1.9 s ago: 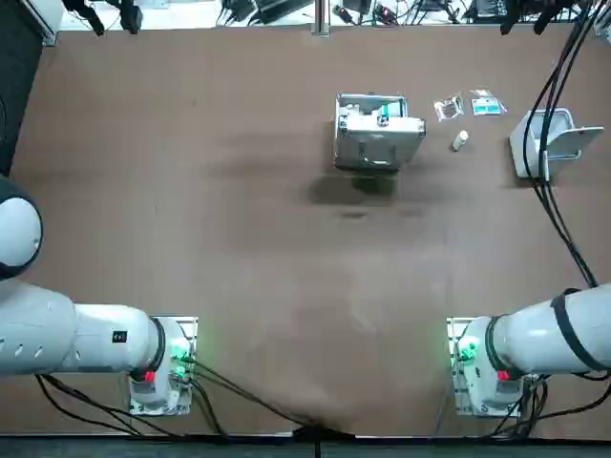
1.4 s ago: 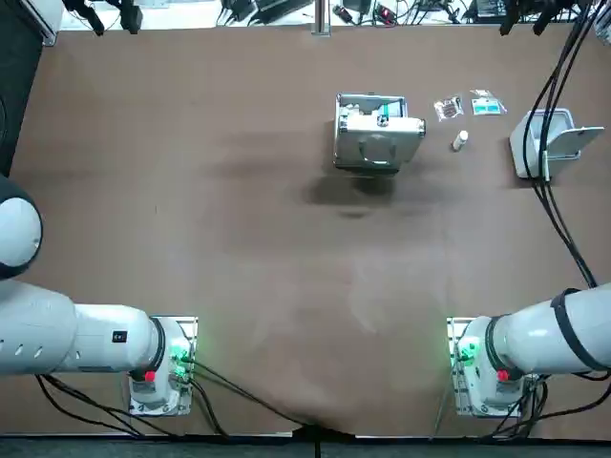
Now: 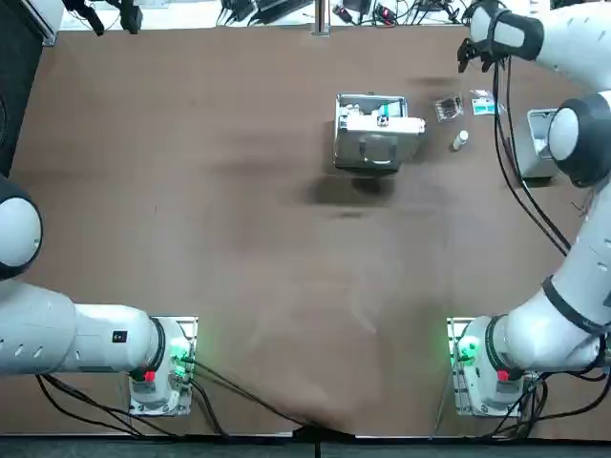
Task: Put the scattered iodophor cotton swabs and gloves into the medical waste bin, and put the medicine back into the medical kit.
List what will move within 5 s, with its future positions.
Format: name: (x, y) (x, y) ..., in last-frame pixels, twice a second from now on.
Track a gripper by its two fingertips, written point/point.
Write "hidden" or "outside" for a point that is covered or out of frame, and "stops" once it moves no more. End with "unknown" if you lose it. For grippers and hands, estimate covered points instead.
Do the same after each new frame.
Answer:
clear plastic packet: (449, 108) (449, 108) (449, 108) (449, 108) (449, 108) (449, 107) (449, 106) (468, 83) (501, 79) (530, 87) hidden
right gripper: (461, 72)/(485, 71) (457, 83)/(476, 83) (454, 91)/(470, 92) (454, 93)/(467, 95) (455, 93)/(465, 96) (457, 92)/(463, 94) (458, 91)/(462, 92) (481, 65)/(484, 65) (515, 58)/(518, 58) (546, 68)/(551, 69) (553, 85)/(564, 82)

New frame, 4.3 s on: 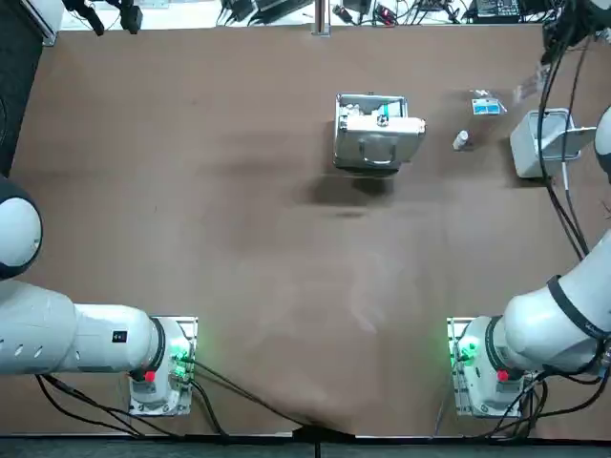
right gripper: (543, 63)/(547, 64) (550, 79)/(559, 78) (557, 95)/(572, 91) (564, 112)/(584, 105) (540, 89)/(557, 81) (511, 94)/(525, 83) (504, 102)/(515, 91) (501, 109)/(510, 99) (499, 115)/(505, 106) (499, 112)/(502, 108) (499, 100)/(502, 98)

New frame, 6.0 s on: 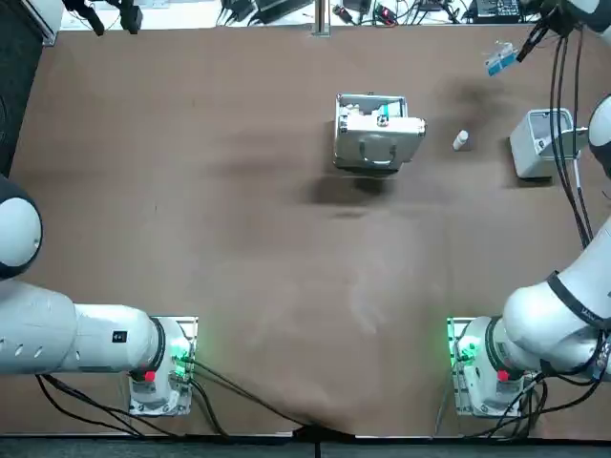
blue and white packet: (501, 59) (536, 66) (559, 94) (561, 115) hidden hidden hidden hidden hidden hidden hidden
right gripper: (518, 61)/(521, 59) (557, 67)/(560, 65) (584, 93)/(586, 91) (575, 109)/(580, 106) (546, 94)/(558, 89) (517, 79)/(535, 72) (490, 91)/(511, 85) (463, 116)/(485, 112) (455, 130)/(477, 128) (454, 137)/(472, 135) (454, 141)/(468, 139)

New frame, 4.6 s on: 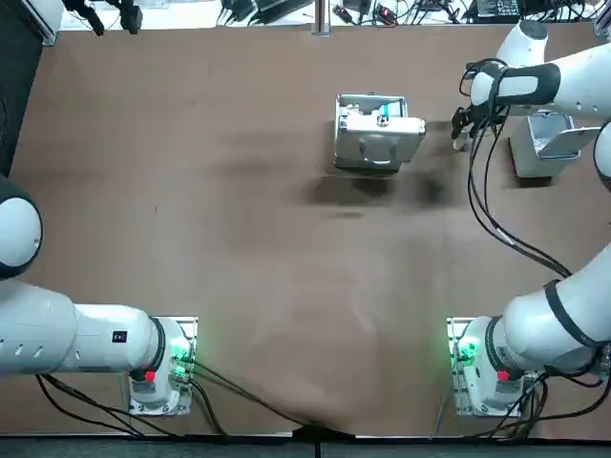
small white medicine bottle: (460, 140) (460, 140) (449, 112) (425, 88) (396, 88) (384, 94) (375, 100) (368, 105) stops
right gripper: (453, 138)/(472, 136) (454, 141)/(468, 139) (444, 113)/(456, 112) (420, 88)/(432, 87) (391, 87)/(404, 87) (379, 93)/(391, 93) (370, 98)/(382, 98) (362, 103)/(375, 103) (360, 103)/(376, 103) (359, 102)/(378, 103) (365, 91)/(387, 92)

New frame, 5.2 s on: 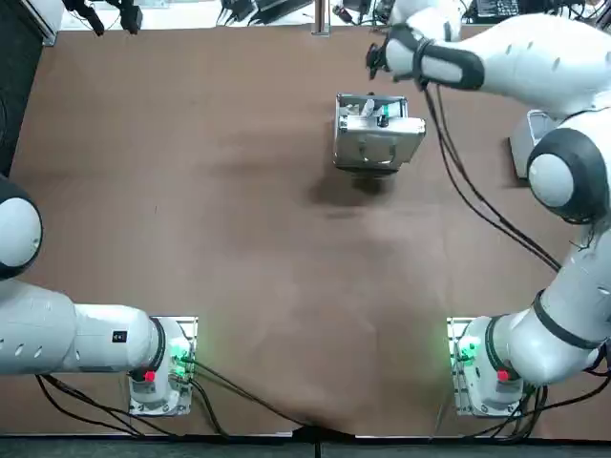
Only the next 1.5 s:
right gripper: (371, 79)/(394, 81) (419, 52)/(446, 52) (457, 44)/(488, 41) (481, 41)/(514, 36)

